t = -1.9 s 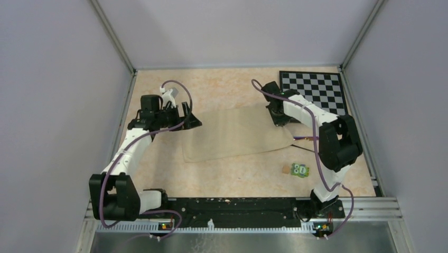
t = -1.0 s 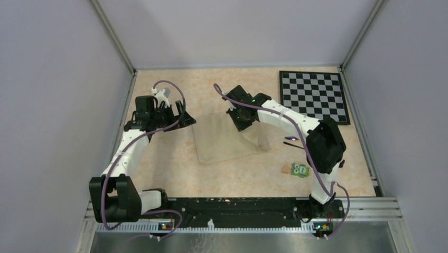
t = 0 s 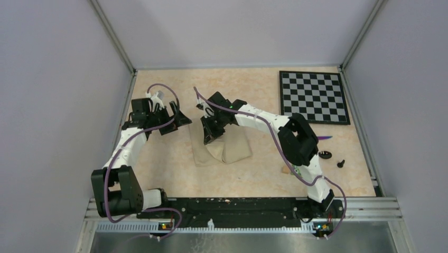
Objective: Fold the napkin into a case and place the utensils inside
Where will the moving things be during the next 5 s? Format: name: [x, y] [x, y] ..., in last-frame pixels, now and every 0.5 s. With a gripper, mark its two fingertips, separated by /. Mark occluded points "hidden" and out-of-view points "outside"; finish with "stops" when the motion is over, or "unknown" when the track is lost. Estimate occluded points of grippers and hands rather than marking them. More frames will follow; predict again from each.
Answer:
beige cloth napkin: [220, 141] [219, 141] [219, 141] [219, 141] [219, 141] [220, 141] [221, 140] [223, 137] [224, 131] stops
robot's left gripper: [178, 128]/[190, 121] [178, 128]/[190, 121] [178, 129]/[190, 122] [177, 129]/[190, 122] [176, 128]/[189, 121] [169, 125]/[183, 118] [181, 127]/[194, 121] [204, 130]/[217, 125] [209, 130]/[220, 122] [205, 132]/[217, 125] [197, 129]/[210, 122]
robot's right gripper: [205, 144]/[205, 144] [201, 149]/[204, 148] [211, 137]/[221, 137] [215, 134]/[221, 135] [211, 134]/[211, 134] [185, 120]/[189, 123] [222, 134]/[224, 134] [248, 145]/[248, 145] [239, 134]/[246, 134] [229, 138]/[234, 139] [228, 161]/[233, 161]

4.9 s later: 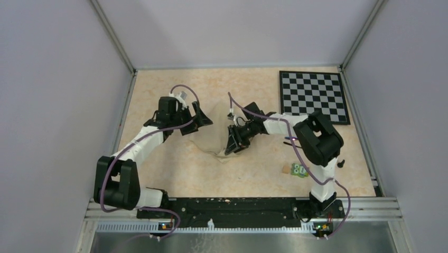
beige cloth napkin: [221, 131] [225, 140] [228, 138] [232, 136] stops
robot's left gripper: [198, 129]/[211, 122] [199, 125]/[213, 120] [197, 131]/[211, 127] [198, 146]/[213, 141] [203, 162]/[209, 158] [205, 161]/[209, 158] [206, 161]/[207, 160] [206, 160]/[206, 160] [206, 160]/[206, 160] [205, 159]/[205, 159] [205, 151]/[205, 151]
robot's right gripper: [225, 154]/[229, 154] [240, 147]/[244, 147] [244, 132]/[246, 132] [248, 128]/[254, 127] [252, 148]/[259, 152] [256, 150]/[265, 156] [256, 154]/[264, 162] [256, 158]/[262, 164] [256, 158]/[260, 162] [255, 159]/[255, 159] [255, 154]/[255, 154]

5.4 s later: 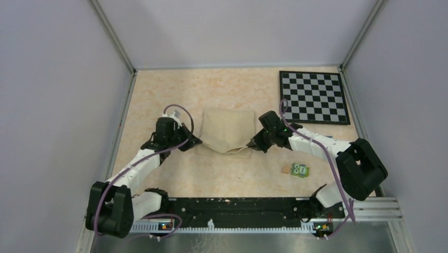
robot's left gripper: [201, 141]/[201, 141] [200, 149]/[200, 149] [198, 150]/[198, 150] [197, 153]/[197, 153] [193, 150]/[195, 150] [201, 149]/[201, 149] [199, 151]/[199, 151] [199, 151]/[199, 151] [202, 146]/[202, 146] [203, 153]/[203, 153] [203, 153]/[203, 153]
robot's right gripper: [249, 146]/[249, 146] [246, 147]/[246, 147] [246, 148]/[246, 148] [246, 150]/[246, 150] [246, 151]/[246, 152] [246, 151]/[246, 151] [248, 156]/[249, 157] [240, 146]/[246, 149] [232, 152]/[238, 154] [206, 128]/[210, 130] [193, 123]/[201, 126]

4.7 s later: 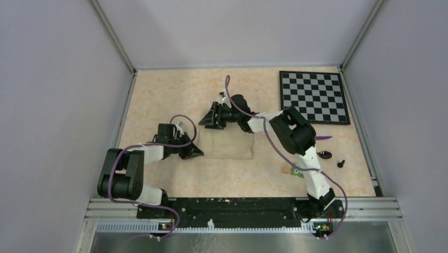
robot's left gripper: [203, 153]/[203, 153] [202, 153]/[202, 153] [201, 151]/[201, 151] [198, 147]/[200, 146] [203, 138]/[205, 137] [200, 143]/[201, 142] [199, 140]/[204, 138] [197, 142]/[201, 138] [192, 141]/[203, 134] [195, 144]/[205, 137] [198, 147]/[209, 141]
robot's right gripper: [199, 124]/[204, 127] [191, 118]/[199, 122] [191, 101]/[199, 107] [220, 90]/[230, 95] [224, 128]/[229, 131] [235, 154]/[239, 155] [229, 113]/[234, 115] [240, 111]/[245, 115] [239, 114]/[245, 116] [236, 153]/[237, 154] [241, 157]/[245, 157]

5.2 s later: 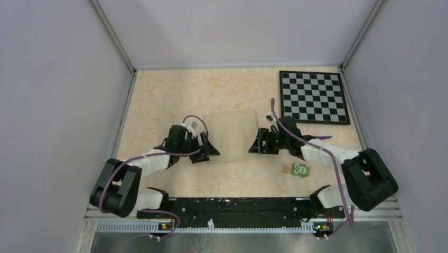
robot's left gripper: [209, 159]/[219, 154] [210, 169]/[221, 164] [205, 168]/[218, 163] [203, 171]/[211, 168] [203, 172]/[208, 170] [204, 173]/[207, 171] [205, 173]/[208, 172] [206, 173]/[207, 173] [206, 173]/[206, 173] [206, 173]/[206, 173] [202, 176]/[207, 173]
robot's right gripper: [250, 151]/[259, 151] [266, 154]/[271, 155] [260, 158]/[265, 159] [259, 158]/[263, 159] [261, 158]/[261, 158] [246, 150]/[246, 150] [212, 137]/[212, 137] [204, 129]/[204, 129] [202, 127]/[202, 127] [201, 127]/[201, 127] [195, 118]/[201, 119]

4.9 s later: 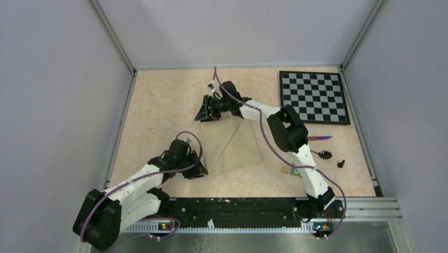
beige cloth napkin: [230, 144] [230, 144] [230, 144] [230, 145] [231, 143] [232, 140] [234, 140] [236, 140] [237, 141] [240, 143] [241, 143]
robot's left gripper: [203, 175]/[207, 173] [201, 172]/[205, 170] [218, 159]/[218, 159] [216, 166]/[216, 166] [215, 167]/[215, 167] [210, 150]/[218, 146] [199, 128]/[207, 125] [202, 128]/[204, 127] [204, 139]/[211, 136] [216, 162]/[220, 160] [222, 167]/[224, 167]
robot's right gripper: [195, 120]/[200, 121] [221, 114]/[226, 116] [216, 132]/[221, 135] [225, 125]/[229, 128] [229, 112]/[233, 116] [234, 111]/[242, 113] [244, 151]/[247, 151] [258, 158]/[262, 158] [244, 154]/[252, 152] [232, 152]/[236, 153] [232, 152]/[236, 153]

